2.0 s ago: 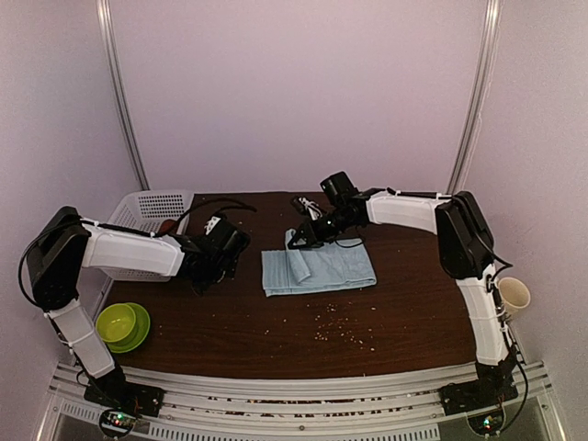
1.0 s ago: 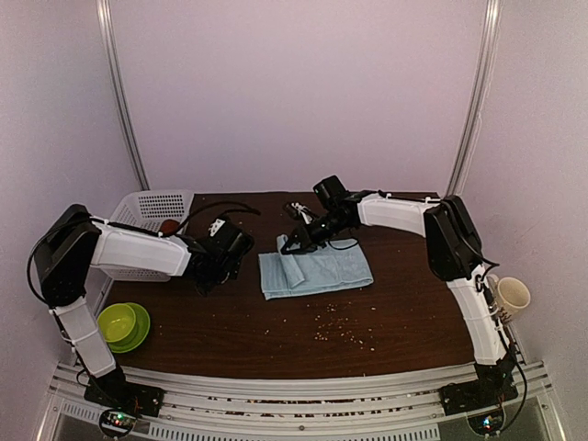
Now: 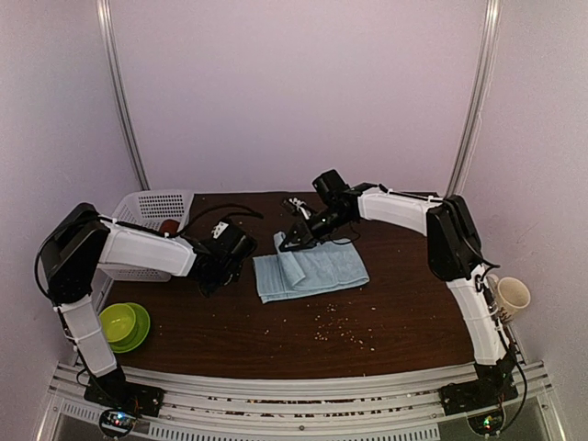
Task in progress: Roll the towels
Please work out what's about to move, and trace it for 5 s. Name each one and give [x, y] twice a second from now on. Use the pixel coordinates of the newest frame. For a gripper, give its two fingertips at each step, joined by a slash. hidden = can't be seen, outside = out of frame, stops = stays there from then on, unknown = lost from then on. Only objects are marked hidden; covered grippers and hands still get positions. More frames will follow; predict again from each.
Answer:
robot's left gripper: [196, 251]/[229, 261] [196, 252]/[229, 261] [204, 249]/[237, 259] [269, 234]/[302, 242] [285, 263]/[314, 271] [268, 277]/[299, 282] [253, 279]/[285, 284] [260, 236]/[294, 239] [275, 246]/[305, 249] [263, 253]/[293, 255] [257, 248]/[287, 251]
robot's right gripper: [282, 250]/[282, 250] [271, 258]/[275, 259] [272, 255]/[280, 256] [325, 226]/[340, 225] [318, 236]/[333, 238] [319, 241]/[337, 243] [322, 239]/[340, 241] [329, 222]/[345, 222] [344, 256]/[358, 256] [348, 268]/[362, 268] [352, 261]/[368, 258]

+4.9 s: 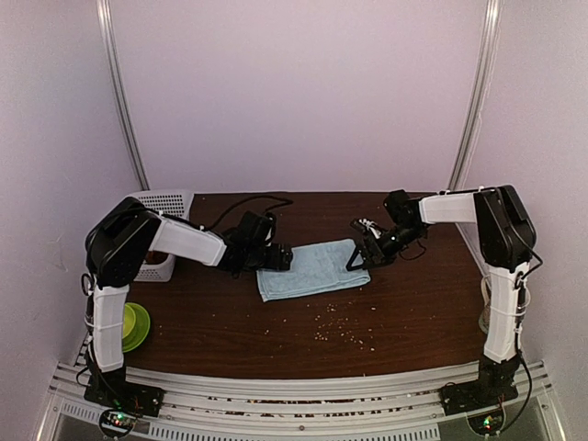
light blue towel: [312, 269] [312, 269] [312, 269] [312, 269] [312, 267] [313, 257] [309, 255] [303, 260] stops
robot's left gripper: [261, 254]/[291, 256] [228, 200]/[264, 203] [256, 212]/[285, 238] [294, 281]/[298, 318] [275, 266]/[282, 301] [246, 227]/[261, 254] [234, 227]/[255, 252] [234, 226]/[261, 250] [260, 266]/[274, 302] [275, 277]/[277, 314] [294, 278]/[289, 313]
robot's right gripper: [349, 268]/[363, 267] [369, 211]/[391, 199] [377, 207]/[402, 191] [367, 213]/[390, 193] [367, 217]/[390, 196] [358, 227]/[379, 207] [363, 245]/[383, 225] [348, 282]/[365, 258] [357, 255]/[373, 225] [371, 248]/[382, 215] [376, 245]/[387, 209]

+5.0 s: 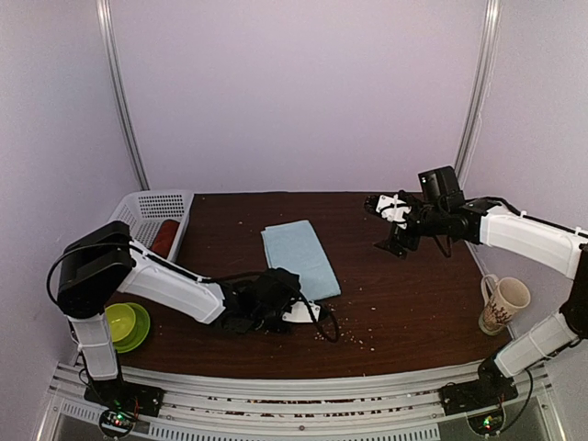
robot's left gripper: [294, 278]/[289, 313] [292, 288]/[289, 309] [290, 304]/[290, 304] [281, 299]/[281, 299] [281, 295]/[281, 295] [279, 296]/[279, 296] [278, 299]/[278, 299] [263, 272]/[274, 309] [261, 282]/[272, 319] [263, 286]/[273, 321] [276, 289]/[280, 306]
robot's right gripper: [376, 244]/[387, 209] [369, 248]/[379, 213] [369, 257]/[376, 221] [375, 286]/[370, 247] [347, 312]/[337, 276] [325, 306]/[321, 279] [324, 294]/[324, 291] [319, 302]/[319, 301] [318, 301]/[318, 301] [327, 305]/[327, 305] [329, 303]/[329, 303]

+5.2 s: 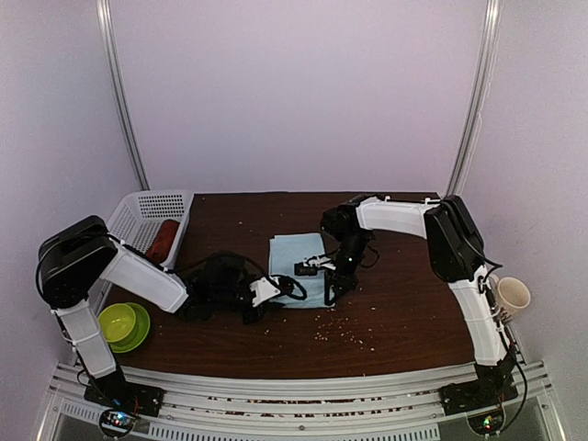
light blue towel: [300, 271] [300, 268] [300, 268] [301, 272] [302, 285] [300, 285] [298, 283] [297, 282] [298, 280] stops
robot's left gripper: [281, 296]/[283, 305] [277, 298]/[278, 304] [283, 295]/[284, 296] [284, 303]/[284, 304] [281, 322]/[281, 323] [271, 309]/[279, 326] [282, 308]/[285, 314] [280, 311]/[280, 312] [280, 309]/[280, 309] [282, 305]/[282, 306] [282, 305]/[283, 305]
robot's right gripper: [329, 303]/[329, 303] [329, 298]/[329, 297] [330, 295]/[330, 295] [333, 303]/[333, 303] [335, 318]/[335, 317] [334, 317]/[334, 316] [332, 315]/[332, 315] [327, 311]/[330, 304] [343, 296]/[344, 277] [353, 319]/[346, 292] [334, 316]/[327, 296]

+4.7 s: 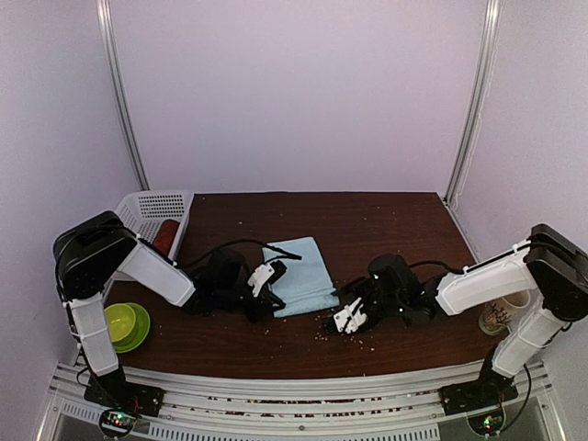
light blue towel: [299, 277] [298, 277] [295, 277] [290, 278] [288, 282] [294, 290] [300, 294] [301, 295] [303, 294] [304, 293] [308, 291]
robot's left gripper: [282, 305]/[283, 305] [282, 305]/[283, 305] [282, 305]/[282, 305] [250, 286]/[266, 308] [248, 294]/[264, 328] [263, 309]/[273, 347] [275, 311]/[281, 342] [284, 326]/[285, 336] [287, 332]/[288, 333] [288, 331]/[288, 332] [299, 321]/[300, 322]
robot's right gripper: [340, 318]/[333, 294] [329, 308]/[325, 291] [324, 298]/[322, 291] [316, 299]/[316, 297] [314, 312]/[313, 310] [323, 321]/[322, 319] [330, 328]/[329, 326] [331, 327]/[330, 326] [340, 327]/[332, 313] [362, 304]/[357, 265] [356, 318]/[350, 280]

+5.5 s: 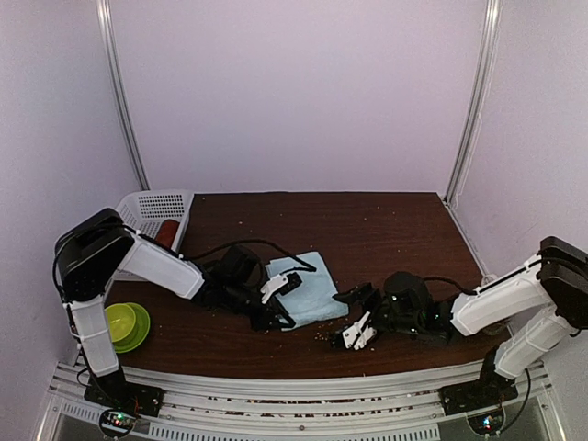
light blue towel: [305, 290] [304, 289] [298, 289] [292, 289] [287, 292] [288, 296] [292, 299] [294, 300] [295, 300] [298, 300] [304, 300]
robot's left gripper: [292, 323]/[293, 324] [294, 322]/[294, 322] [293, 322]/[294, 323] [280, 316]/[283, 322] [249, 293]/[263, 316] [240, 298]/[255, 334] [263, 319]/[270, 353] [278, 319]/[283, 348] [283, 323]/[286, 339] [287, 331]/[288, 333] [294, 330]/[295, 332]
robot's right gripper: [341, 328]/[334, 298] [331, 326]/[325, 304] [323, 312]/[321, 301] [310, 308]/[309, 306] [305, 320]/[304, 317] [303, 327]/[302, 325] [309, 329]/[308, 328] [310, 331]/[309, 330] [311, 330]/[311, 329] [316, 331]/[312, 324] [353, 297]/[345, 278]

